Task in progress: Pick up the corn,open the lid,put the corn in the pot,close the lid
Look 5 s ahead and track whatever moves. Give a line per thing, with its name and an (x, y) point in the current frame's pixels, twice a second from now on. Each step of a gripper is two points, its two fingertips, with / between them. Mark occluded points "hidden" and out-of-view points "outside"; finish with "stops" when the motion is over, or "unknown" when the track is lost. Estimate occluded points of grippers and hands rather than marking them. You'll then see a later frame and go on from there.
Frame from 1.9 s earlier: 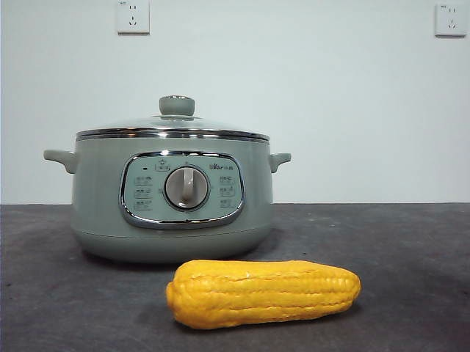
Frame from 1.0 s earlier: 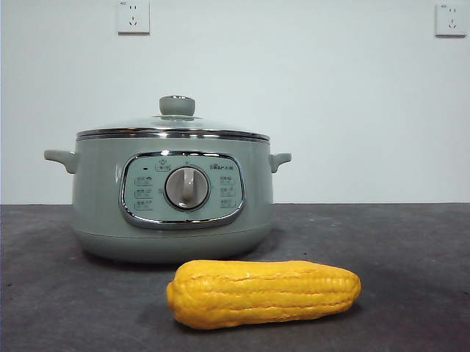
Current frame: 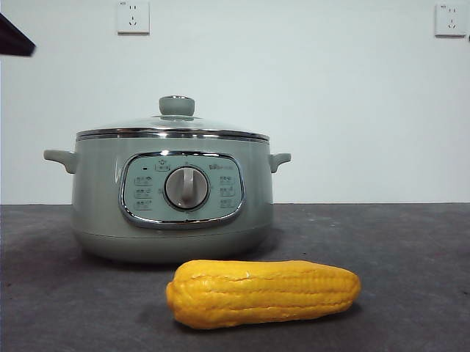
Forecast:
yellow corn cob: (263, 294) (263, 294) (263, 294) (263, 294) (264, 296) (314, 225) hidden hidden hidden hidden hidden
glass pot lid with knob: (173, 123) (173, 123) (173, 123) (173, 123) (173, 123) (173, 123) (173, 123) (173, 123) (173, 123) (173, 123) (167, 106)
left gripper: (32, 53)/(34, 48) (61, 69)/(65, 63) (54, 82)/(61, 75) (46, 29)/(53, 24) outside (95, 26)/(103, 20) (121, 50)/(152, 42) (146, 86)/(195, 79) (153, 113)/(201, 109) (161, 114)/(198, 113) (155, 92)/(187, 93)
right gripper: outside (356, 102)/(366, 114) (287, 186)/(296, 185) (245, 261)/(255, 250) (235, 312)/(247, 287) (285, 240)/(293, 221) outside outside outside outside outside

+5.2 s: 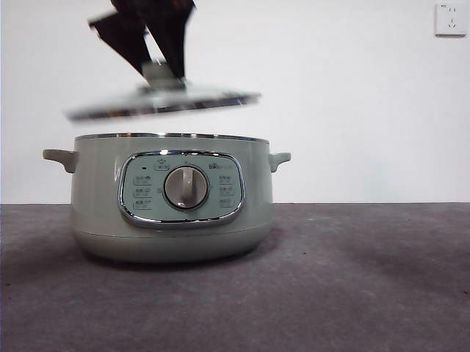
yellow corn cob: hidden (235, 43) (169, 128) hidden hidden hidden hidden hidden hidden hidden hidden
glass pot lid with knob: (163, 96) (46, 36) (2, 41) (6, 38) (10, 36) (14, 34) (65, 48) (127, 80) (164, 119) (173, 123) (173, 123)
left gripper: (149, 79)/(181, 80) (35, 16)/(62, 16) (0, 15)/(5, 15) (0, 13)/(14, 14) (0, 11)/(20, 12) (2, 9)/(25, 10) (52, 20)/(83, 21) (117, 56)/(152, 58) (156, 107)/(189, 110) (165, 113)/(198, 114) (155, 91)/(198, 85)
right gripper: outside (213, 41)/(252, 44) (152, 130)/(184, 131) (158, 168)/(189, 170) (147, 162)/(196, 168) (159, 70)/(213, 79) outside outside outside outside outside

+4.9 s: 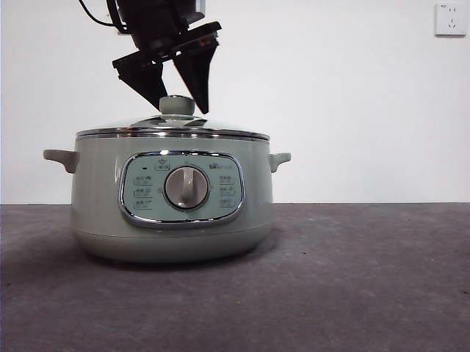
left gripper: (167, 113)/(206, 113) (120, 26)/(173, 1) outside outside outside outside outside outside outside outside outside

